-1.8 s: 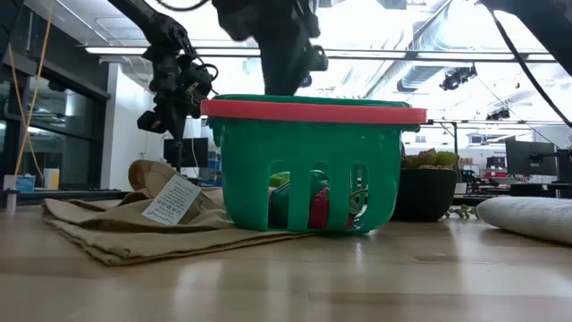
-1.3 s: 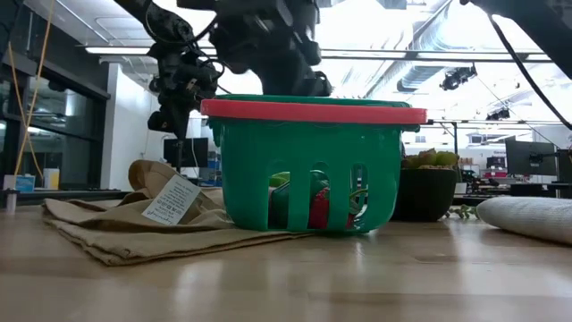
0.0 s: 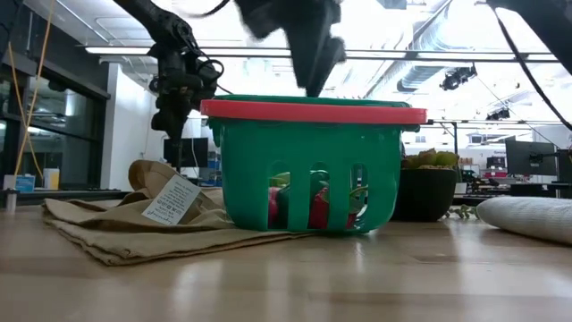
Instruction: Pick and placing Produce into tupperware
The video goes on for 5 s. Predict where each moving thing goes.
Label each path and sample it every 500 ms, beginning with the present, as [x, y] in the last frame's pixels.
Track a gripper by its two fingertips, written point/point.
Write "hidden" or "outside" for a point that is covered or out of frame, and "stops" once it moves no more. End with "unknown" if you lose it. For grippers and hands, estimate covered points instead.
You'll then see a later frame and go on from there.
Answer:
robot's left gripper: [179, 142]/[179, 142] [195, 135]/[195, 134] [249, 94]/[249, 93] [280, 42]/[280, 41] [255, 64]/[256, 64] [239, 96]/[239, 96] [229, 134]/[230, 130] [238, 162]/[235, 162] [235, 174]/[232, 175] [240, 178]/[236, 179] [242, 178]/[238, 179]
robot's right gripper: [305, 95]/[313, 105] outside [298, 25]/[300, 34] [299, 82]/[300, 92] [320, 103]/[322, 113] [323, 100]/[324, 109] [321, 94]/[321, 105] [325, 97]/[326, 107] stops

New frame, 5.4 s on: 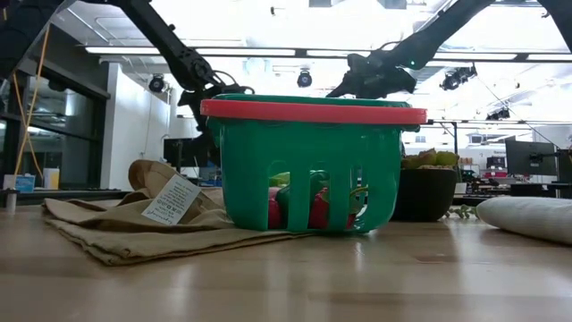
robot's left gripper: [245, 178]/[241, 178] [247, 184]/[243, 185] [246, 190]/[243, 190] [247, 190]/[244, 190] [246, 190]/[244, 190] [245, 190]/[245, 190] [248, 186]/[248, 186] [262, 139]/[262, 139] [279, 90]/[279, 90] [258, 67]/[258, 67] [256, 48]/[256, 48]
robot's right gripper: [325, 97]/[327, 108] [325, 97]/[327, 108] [326, 97]/[327, 108] [326, 97]/[327, 108] [326, 97]/[327, 108] [326, 97]/[327, 108] [326, 97]/[327, 108] [332, 94]/[332, 104] [347, 67]/[347, 77] [340, 61]/[339, 72] [349, 57]/[350, 69]

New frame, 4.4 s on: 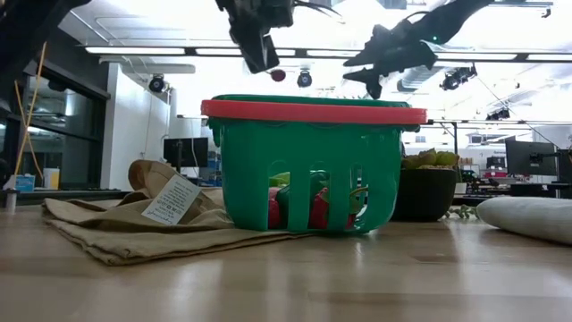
dark red cherry: [278, 75] hidden hidden hidden hidden hidden [279, 170] stops
robot's left gripper: [263, 68]/[263, 68] [254, 49]/[254, 49] [271, 64]/[271, 64] [279, 105]/[279, 105] [280, 126]/[280, 126] [279, 131]/[279, 130] [286, 120]/[293, 111] outside outside outside outside
robot's right gripper: [343, 63]/[342, 74] [343, 59]/[344, 70] [369, 44]/[371, 55] [391, 15]/[392, 28] [394, 10]/[395, 24] [395, 10]/[396, 23] [398, 9]/[398, 23] outside outside outside outside

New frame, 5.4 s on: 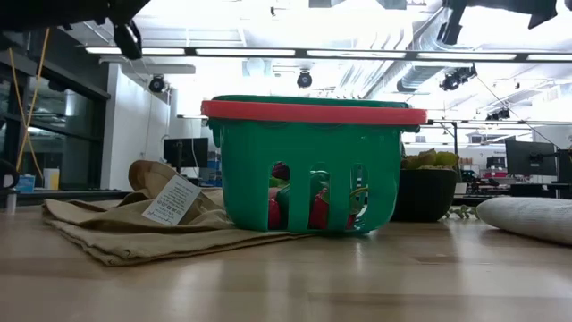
robot's left gripper: outside [165, 21]/[165, 21] [165, 35]/[165, 35] [170, 56]/[170, 56] [156, 104]/[156, 104] [150, 93]/[150, 93] [144, 84]/[144, 84] [151, 71]/[151, 71] [151, 76]/[151, 76] stops

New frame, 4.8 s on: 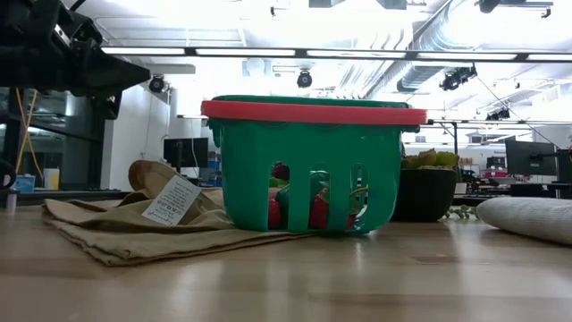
robot's right gripper: outside outside outside [441, 25]/[441, 25] [444, 44]/[444, 44] [451, 76]/[451, 76] stops

